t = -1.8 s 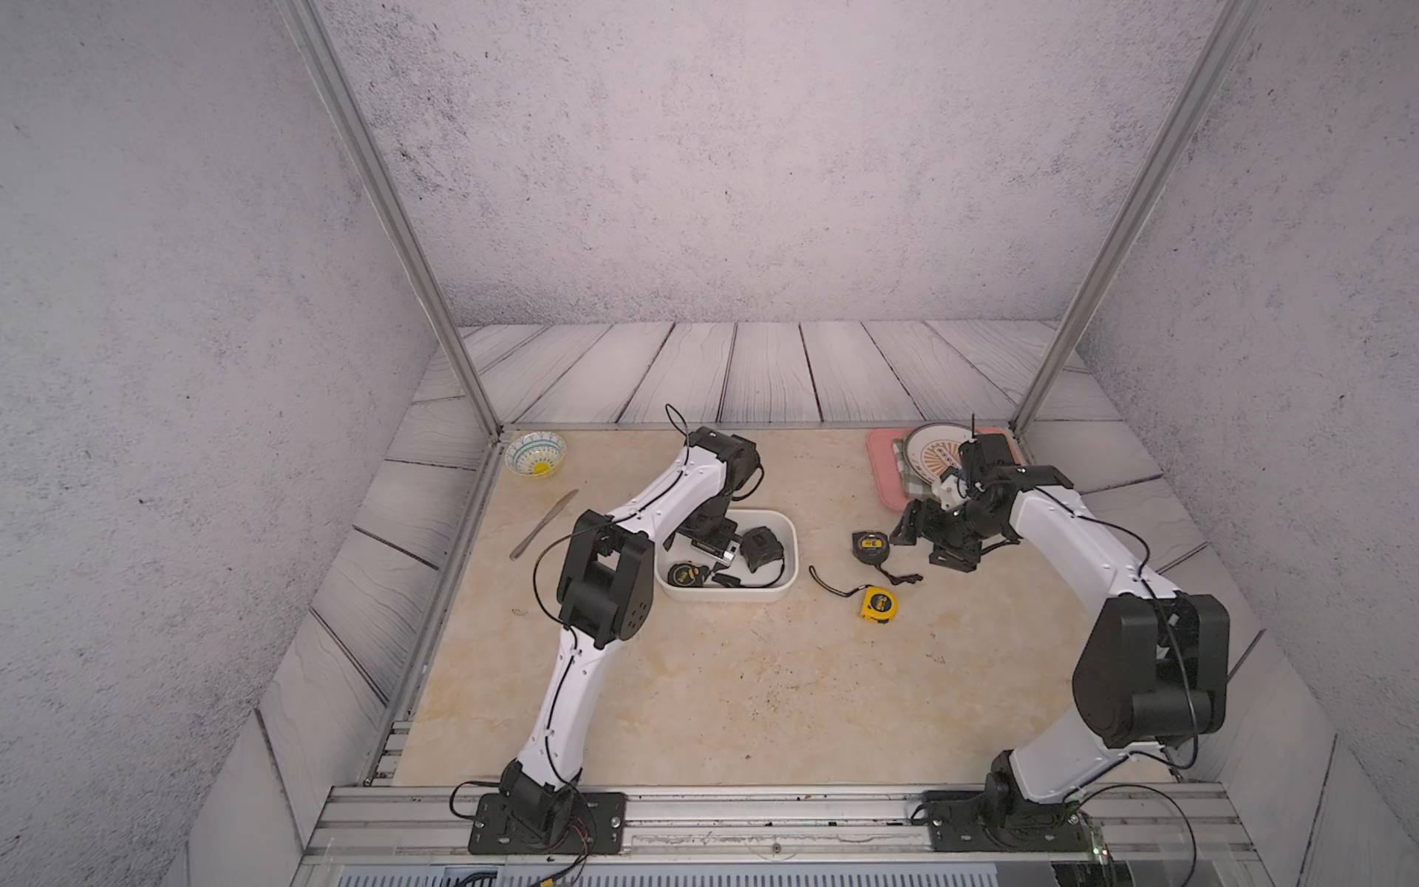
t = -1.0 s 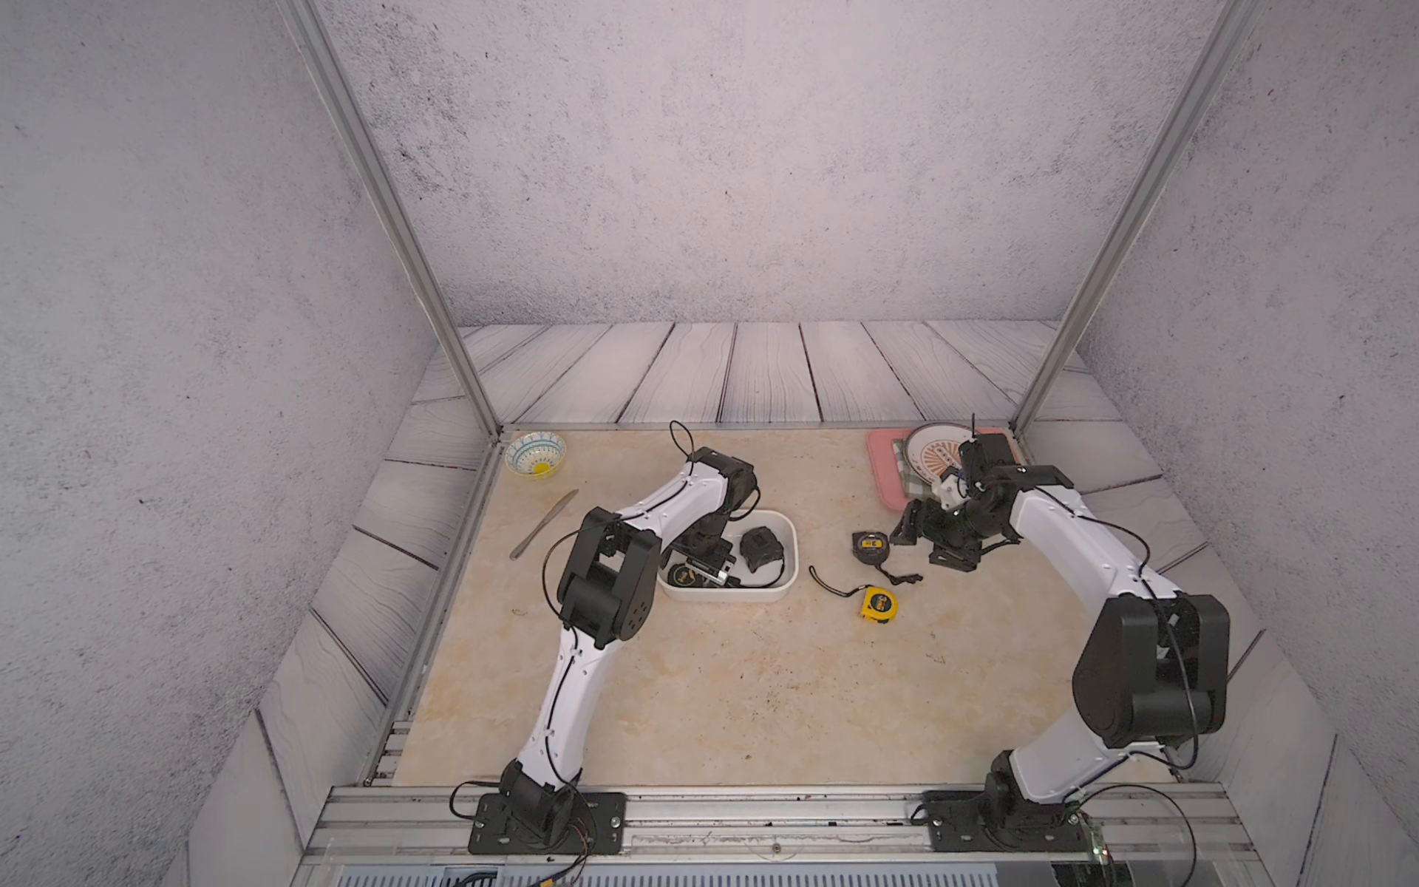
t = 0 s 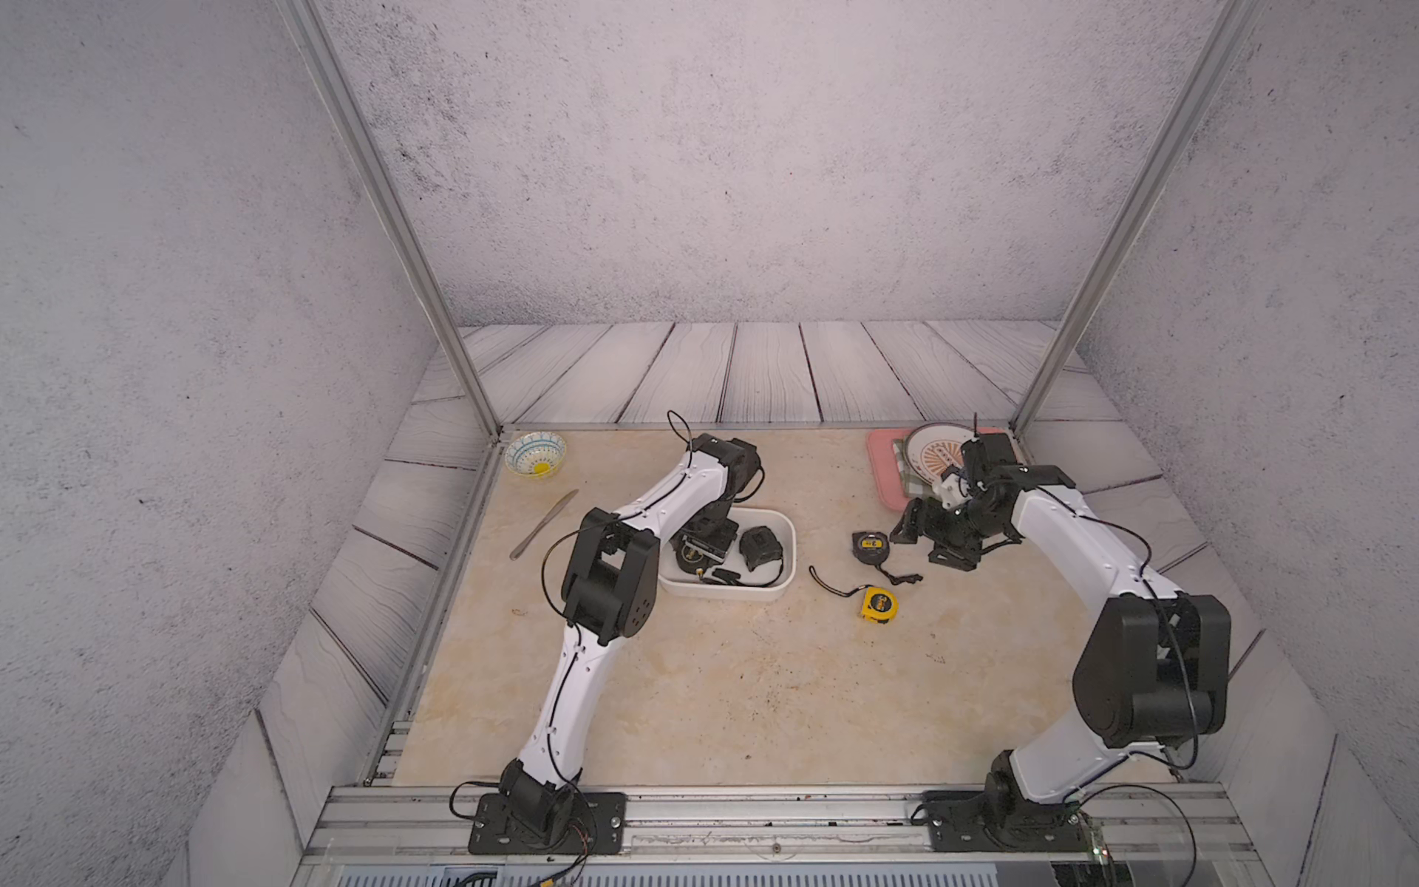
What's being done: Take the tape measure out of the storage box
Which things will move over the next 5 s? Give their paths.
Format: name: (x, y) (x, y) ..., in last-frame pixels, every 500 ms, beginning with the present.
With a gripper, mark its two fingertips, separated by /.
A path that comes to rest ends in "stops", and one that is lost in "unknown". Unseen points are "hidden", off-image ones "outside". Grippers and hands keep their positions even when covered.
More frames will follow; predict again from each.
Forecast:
black and yellow tape measure: (694, 557) (725, 514) (792, 468) (812, 459) (823, 466) (827, 461) (830, 460) (836, 459) (859, 481) (899, 537) (912, 565)
robot's left gripper: (679, 549)/(709, 564) (710, 514)/(745, 519) (780, 480)/(810, 459) (804, 476)/(827, 446) (817, 486)/(838, 454) (821, 479)/(842, 447) (828, 477)/(847, 444) (829, 476)/(848, 441) (814, 474)/(842, 428) (721, 476)/(773, 461) (701, 512)/(754, 514)
robot's right gripper: (892, 538)/(929, 558) (872, 530)/(905, 546) (839, 507)/(866, 514) (820, 495)/(847, 493) (819, 474)/(846, 470) (817, 469)/(845, 464) (816, 470)/(837, 468) (824, 467)/(837, 465) (869, 475)/(884, 479) (902, 546)/(913, 558) (900, 568)/(910, 583)

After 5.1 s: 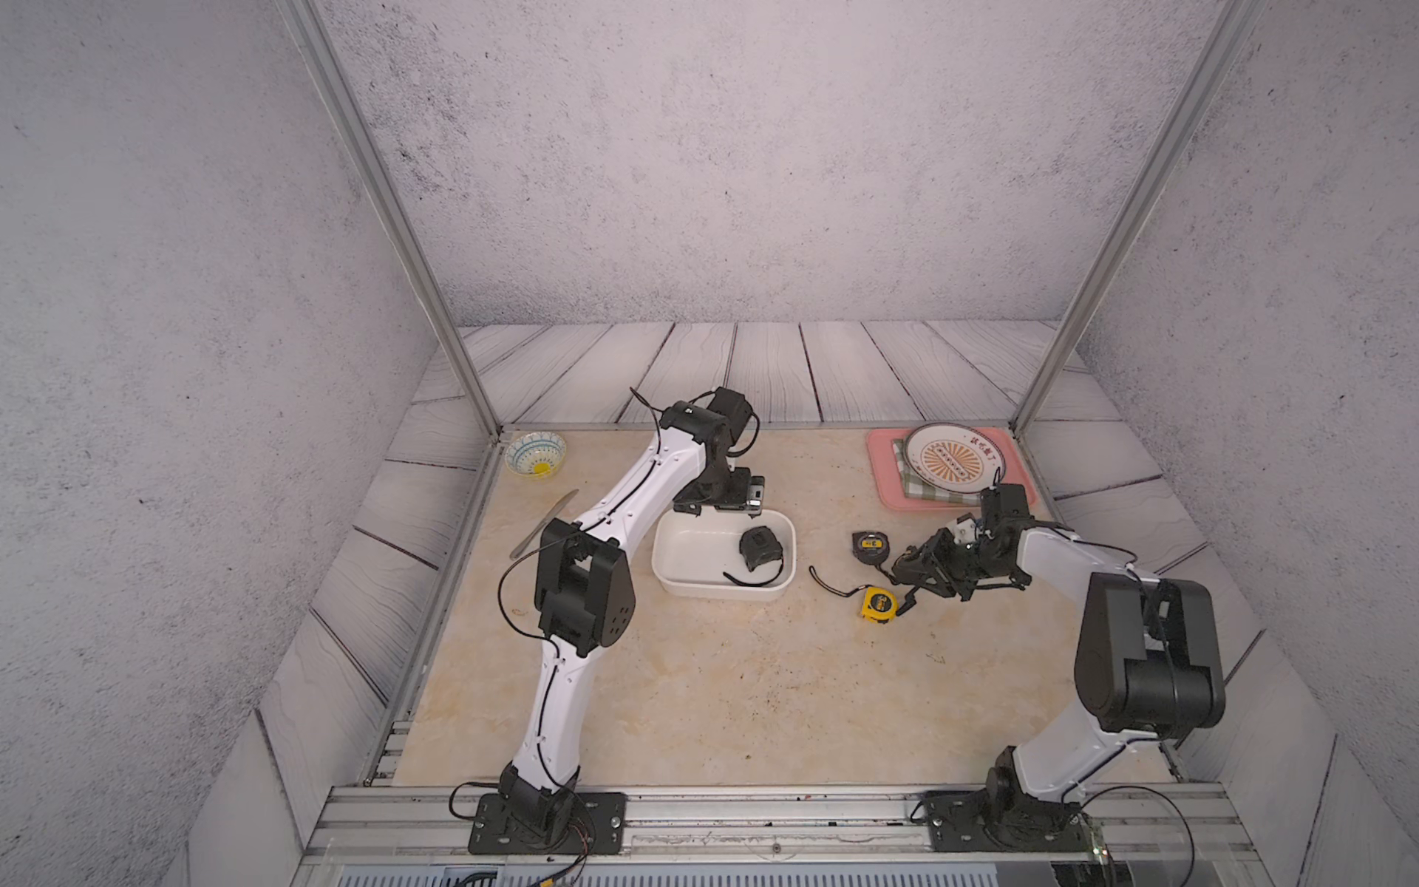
robot's left gripper: (702, 512)/(755, 515) (706, 527)/(758, 535) (705, 524)/(756, 537) (708, 529)/(758, 542) (724, 533)/(774, 546) stops
robot's right gripper: (901, 565)/(911, 579) (900, 572)/(910, 586) (899, 574)/(916, 597) (908, 572)/(944, 610) (929, 535)/(973, 573) stops

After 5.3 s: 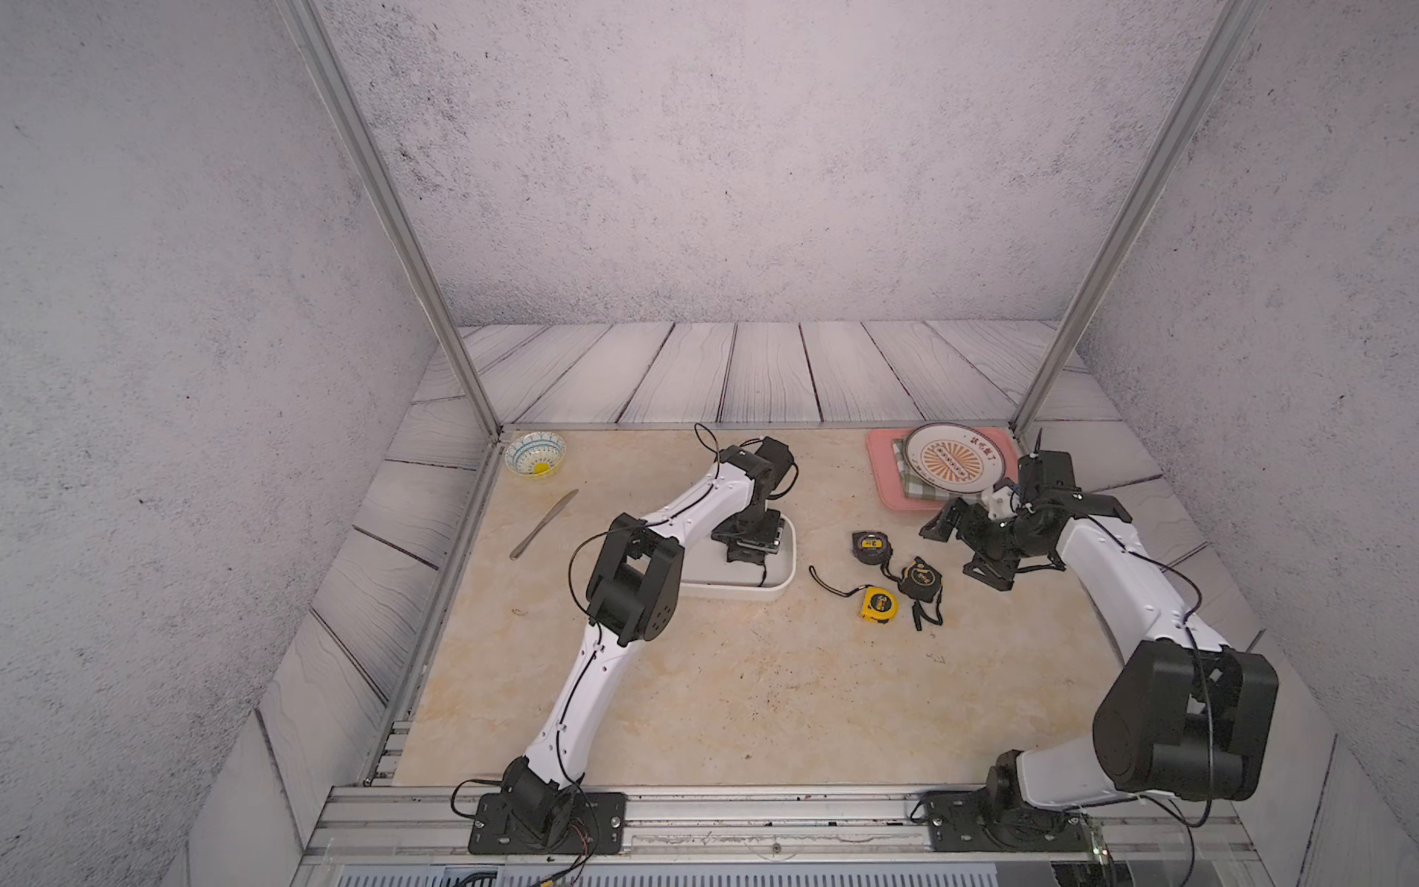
black tape measure: (752, 541) (747, 539) (766, 498) (782, 467) (796, 450) (814, 445) (831, 439) (831, 439) (829, 446) (829, 450) (832, 459)
robot's left gripper: (730, 543)/(767, 551) (726, 543)/(763, 551) (736, 498)/(777, 502) (780, 451)/(813, 436) (785, 484)/(802, 446) (832, 457)/(835, 410) (837, 456)/(837, 411) (837, 457)/(837, 411) (835, 465)/(835, 420) (834, 467)/(835, 422) (831, 481)/(837, 436)
robot's right gripper: (922, 532)/(963, 569) (922, 529)/(961, 565) (918, 524)/(954, 559) (908, 501)/(936, 536) (899, 500)/(928, 531) (883, 484)/(917, 502) (880, 458)/(907, 478) (869, 449)/(897, 466) (857, 459)/(891, 469) (859, 433)/(884, 462) (834, 459)/(873, 472)

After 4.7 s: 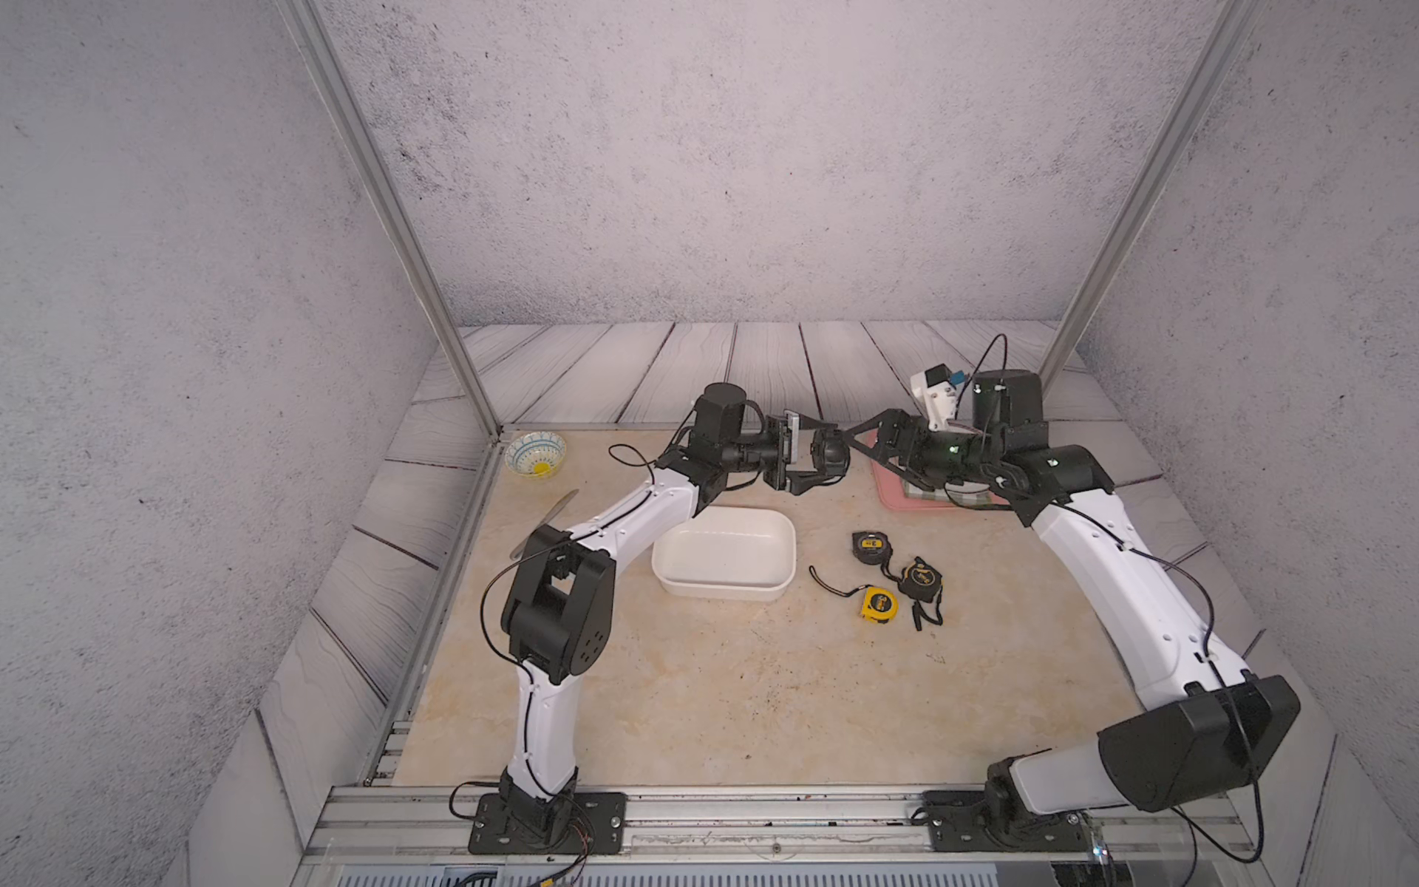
black tape measure: (829, 452) (834, 463) (837, 462) (840, 461) (846, 463) (875, 483) (898, 519) (874, 565) (831, 612) (820, 618) (820, 619)
robot's left gripper: (834, 471)/(836, 426) (833, 487)/(840, 441) (837, 492)/(845, 447) (840, 485)/(847, 439) (844, 482)/(848, 436) (817, 469)/(822, 414) (720, 450)/(737, 401) (696, 465)/(724, 422) (675, 479)/(707, 439) (666, 490)/(699, 450) (663, 492)/(696, 453)
robot's right gripper: (845, 437)/(877, 458) (827, 461)/(867, 472) (817, 469)/(850, 474) (826, 463)/(844, 465) (835, 463)/(855, 463) (867, 486)/(889, 486) (891, 526)/(915, 519) (884, 568)/(905, 556) (848, 604)/(864, 587) (830, 608)/(845, 591) (827, 616)/(842, 600)

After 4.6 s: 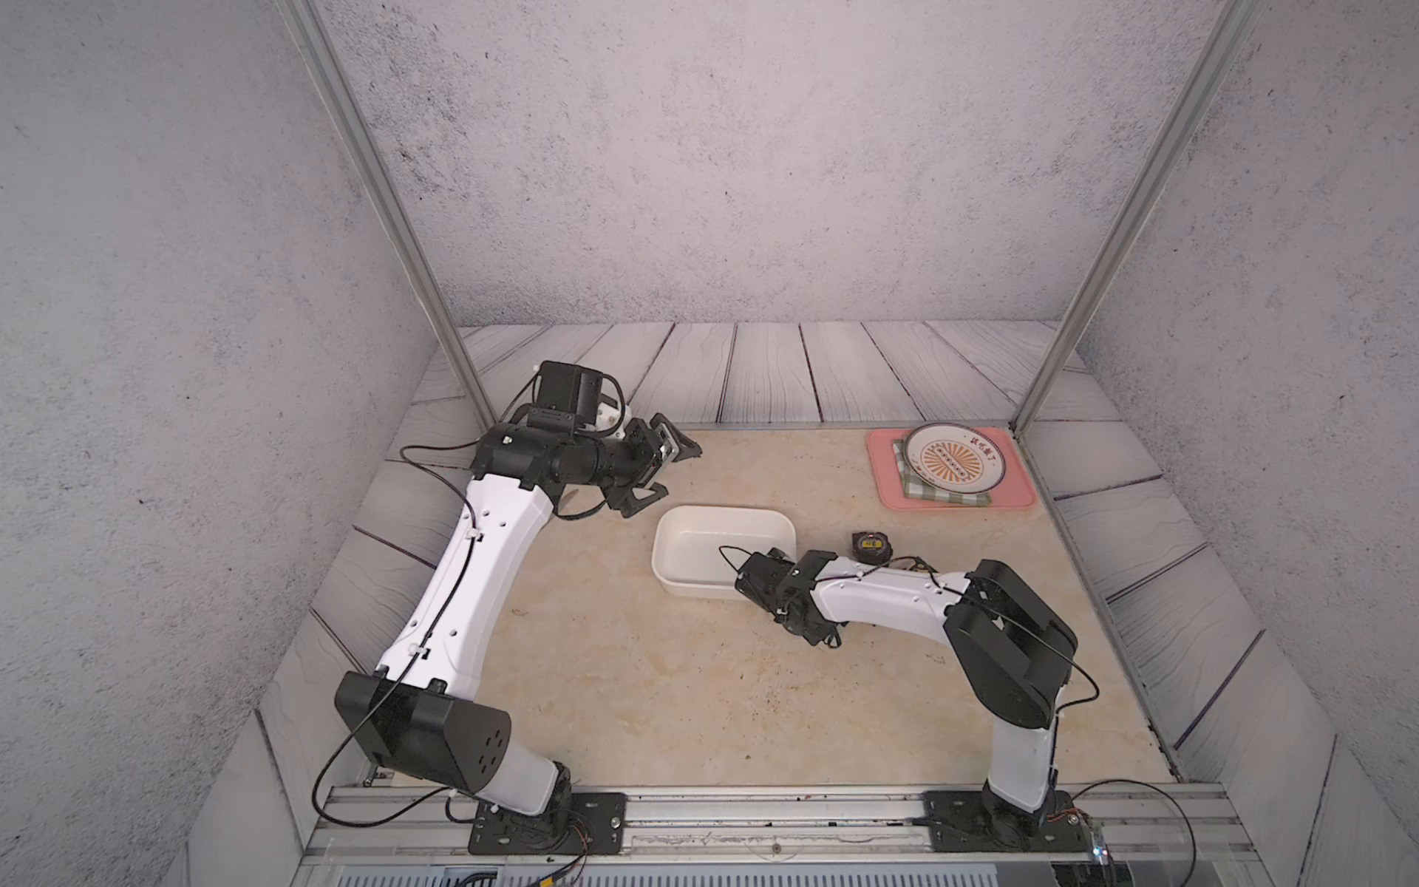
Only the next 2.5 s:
robot's left gripper: (666, 490)/(699, 450) (664, 492)/(696, 453) (659, 490)/(692, 450) (650, 491)/(687, 452) (557, 513)/(617, 505) (528, 534)/(585, 530)
robot's right gripper: (828, 609)/(843, 593) (827, 616)/(842, 600) (812, 635)/(850, 598) (801, 613)/(853, 579) (930, 531)/(999, 531) (940, 555)/(1001, 561)

